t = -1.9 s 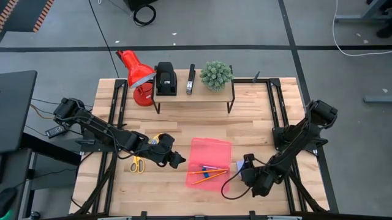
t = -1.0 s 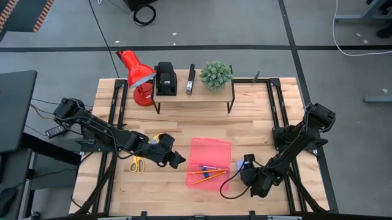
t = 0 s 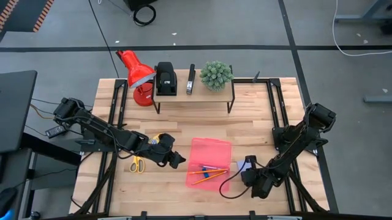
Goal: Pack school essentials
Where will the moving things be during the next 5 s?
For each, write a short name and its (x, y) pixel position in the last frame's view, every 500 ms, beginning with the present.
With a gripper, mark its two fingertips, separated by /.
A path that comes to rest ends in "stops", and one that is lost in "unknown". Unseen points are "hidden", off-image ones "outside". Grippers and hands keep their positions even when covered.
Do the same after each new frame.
robot's left gripper: (182, 158)/(186, 160) (182, 158)/(186, 160) (182, 157)/(186, 160) (182, 157)/(186, 160) (182, 157)/(185, 159) (182, 157)/(186, 159) (182, 157)/(185, 159) (181, 157)/(185, 159) (182, 156)/(185, 158) (188, 155)/(191, 158) (195, 147)/(197, 151)
robot's right gripper: (243, 176)/(243, 176) (245, 172)/(245, 172) (252, 175)/(250, 168) (247, 178)/(245, 168) (243, 173)/(242, 164) (243, 171)/(242, 163) (243, 169)/(243, 169) (243, 170)/(243, 170) (248, 161)/(248, 161) (251, 162)/(251, 153) (248, 162)/(250, 155)

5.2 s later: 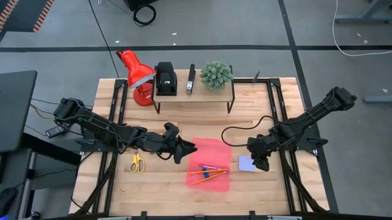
light blue sticky note pad: (247, 163) (247, 163) (247, 163) (247, 163) (247, 164) (247, 168) (246, 171) (243, 173) (236, 174) (227, 175) (221, 177)
robot's left gripper: (195, 146)/(197, 150) (194, 149)/(196, 153) (193, 151)/(195, 156) (193, 151)/(195, 156) (192, 152)/(194, 157) (191, 153)/(193, 157) (191, 153)/(193, 157) (189, 156)/(191, 161) stops
robot's right gripper: (253, 164)/(254, 158) (252, 158)/(252, 152) (246, 154)/(247, 148) (248, 163)/(247, 154) (247, 168)/(246, 158) (246, 167)/(246, 159) (246, 166)/(246, 163) (244, 166)/(244, 166) (240, 165)/(240, 165) (229, 163)/(229, 163) (220, 169)/(220, 169)

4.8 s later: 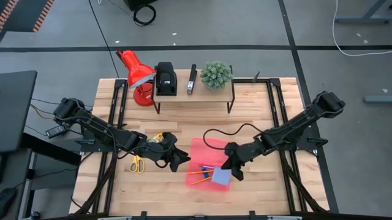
robot's left gripper: (188, 155)/(191, 159) (188, 155)/(191, 160) (188, 155)/(191, 160) (188, 155)/(191, 160) (174, 155)/(178, 161) (159, 141)/(162, 146) (165, 137)/(168, 141) (154, 137)/(157, 145) (155, 142)/(158, 147) (154, 145)/(158, 150) (152, 146)/(155, 152)
robot's right gripper: (221, 169)/(221, 169) (220, 172)/(220, 171) (219, 172)/(219, 170) (217, 171)/(218, 167) (218, 170)/(219, 166) (219, 170)/(219, 165) (214, 159)/(215, 156) (222, 138)/(223, 135) (225, 139)/(227, 136) stops

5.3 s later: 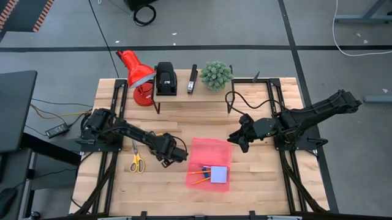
yellow crayon box: (157, 145) (157, 144) (158, 144) (159, 144) (162, 145) (177, 142) (198, 151) (207, 167) (206, 173) (205, 175) (204, 176)
robot's left gripper: (155, 147)/(158, 152) (156, 145)/(159, 151) (156, 144)/(159, 149) (159, 147)/(159, 147) (159, 148)/(159, 148) (172, 145)/(172, 145) (200, 154)/(200, 154) (201, 173)/(201, 173) (201, 177)/(201, 178) (202, 174)/(202, 177) (215, 170)/(214, 178)
robot's right gripper: (227, 140)/(229, 136) (227, 140)/(229, 137) (227, 140)/(229, 137) (229, 143)/(230, 140) (230, 147)/(232, 143) (242, 146)/(243, 142) (251, 140)/(253, 138) (250, 139)/(252, 136) (248, 138)/(251, 135) (247, 141)/(249, 138) (250, 147)/(252, 144)

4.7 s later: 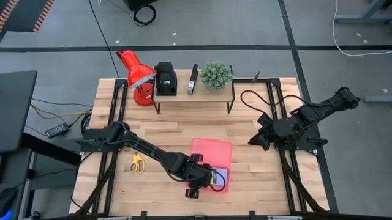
robot's left gripper: (202, 175)/(202, 181) (219, 157)/(220, 166) (217, 155)/(221, 161) (206, 147)/(211, 154) (192, 157)/(195, 163) (172, 161)/(175, 167) (165, 175)/(169, 180) (143, 160)/(151, 163) (139, 159)/(148, 160) (143, 157)/(150, 159) (138, 157)/(146, 158)
robot's right gripper: (248, 143)/(250, 141) (250, 146)/(252, 143) (250, 148)/(252, 145) (250, 153)/(252, 149) (249, 149)/(251, 145) (249, 146)/(250, 143) (249, 146)/(250, 142) (249, 146)/(250, 143) (250, 150)/(252, 147) stops

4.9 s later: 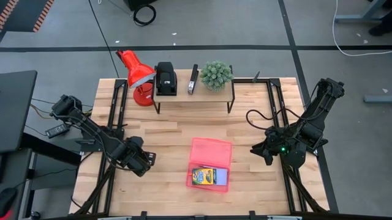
yellow-handled scissors: hidden hidden (137, 158) (137, 158) (137, 158) (137, 158) (138, 157) (139, 157) (145, 158) (147, 158) (150, 156)
robot's left gripper: (139, 157)/(147, 158) (133, 160)/(141, 162) (129, 166)/(137, 167) (132, 166)/(140, 168) (133, 164)/(140, 166) (134, 166)/(141, 168) (135, 169)/(142, 171) (138, 170)/(141, 171) (143, 170)/(146, 171) (146, 171)/(149, 172) (149, 168)/(151, 170)

